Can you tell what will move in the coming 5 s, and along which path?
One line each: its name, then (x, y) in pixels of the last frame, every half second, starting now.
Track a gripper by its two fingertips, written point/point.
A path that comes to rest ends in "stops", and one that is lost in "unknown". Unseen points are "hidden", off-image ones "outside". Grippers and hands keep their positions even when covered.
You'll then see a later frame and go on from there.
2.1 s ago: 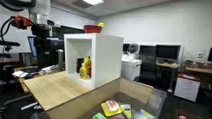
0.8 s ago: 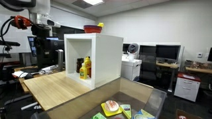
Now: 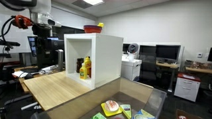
gripper: (47, 58)/(40, 55) (53, 57)/(47, 53) (56, 55)/(51, 52) (60, 54)/(56, 51) (64, 53)/(61, 50) (69, 52)/(66, 49) (74, 52)/(72, 48) (79, 53)/(79, 49) (88, 57)/(88, 52) (98, 62)/(98, 57) (105, 67)/(106, 61)

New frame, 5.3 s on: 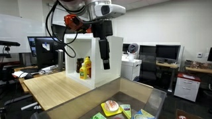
gripper: (107, 69)/(107, 63) (113, 74)/(113, 67) (117, 80)/(116, 73) (118, 88)/(117, 80) (117, 91)/(117, 82) (116, 93)/(117, 83) (118, 97)/(120, 86) (121, 101)/(121, 89) (122, 104)/(121, 93) (122, 105)/(119, 94) (124, 104)/(120, 93)

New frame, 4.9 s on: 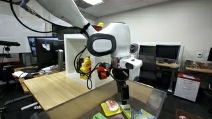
gripper: (124, 104)/(120, 93) (124, 104)/(120, 93) (124, 104)/(120, 93) (124, 105)/(120, 94) (125, 105)/(119, 94) (126, 105)/(119, 94) (129, 105)/(120, 95) (129, 105)/(119, 95) (130, 106)/(118, 96) (130, 105)/(117, 97) (129, 105)/(114, 97)

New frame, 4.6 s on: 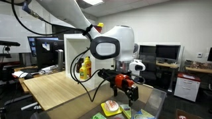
gripper: (130, 105)/(116, 97) (129, 104)/(114, 97) (130, 103)/(114, 96) (130, 105)/(114, 99) (130, 108)/(113, 103) (133, 109)/(116, 104) (136, 110)/(119, 107) (135, 111)/(119, 108) (136, 110)/(119, 108) (139, 110)/(122, 108) (138, 111)/(121, 109)

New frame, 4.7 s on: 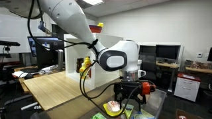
round white package with red lettering: (114, 106) (112, 106) (111, 106) (109, 106) stops
yellow square slice: (114, 110) (112, 109) (111, 109) (109, 109) stops
gripper: (139, 110)/(122, 108) (137, 112)/(120, 110) (136, 112)/(119, 110) (132, 109)/(116, 108) (133, 106)/(117, 105) (135, 102)/(119, 101) (134, 103)/(119, 102) (133, 105)/(119, 103) (133, 108)/(118, 106) (134, 110)/(119, 107) (136, 111)/(121, 109)

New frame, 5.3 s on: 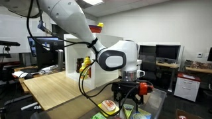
round white package with red lettering: (109, 106) (109, 106) (109, 106) (109, 106) (109, 106) (109, 106) (111, 107) (111, 107) stops
yellow square slice: (108, 109) (108, 109) (108, 109) (108, 109) (108, 109) (108, 110) (110, 110) (111, 111) (112, 111) stops
gripper: (136, 110)/(121, 108) (134, 106)/(120, 104) (134, 106)/(120, 104) (133, 108)/(119, 106) (133, 110)/(119, 107) (134, 112)/(119, 109) (134, 113)/(121, 110) (133, 113)/(122, 111) (132, 113)/(124, 111) stops

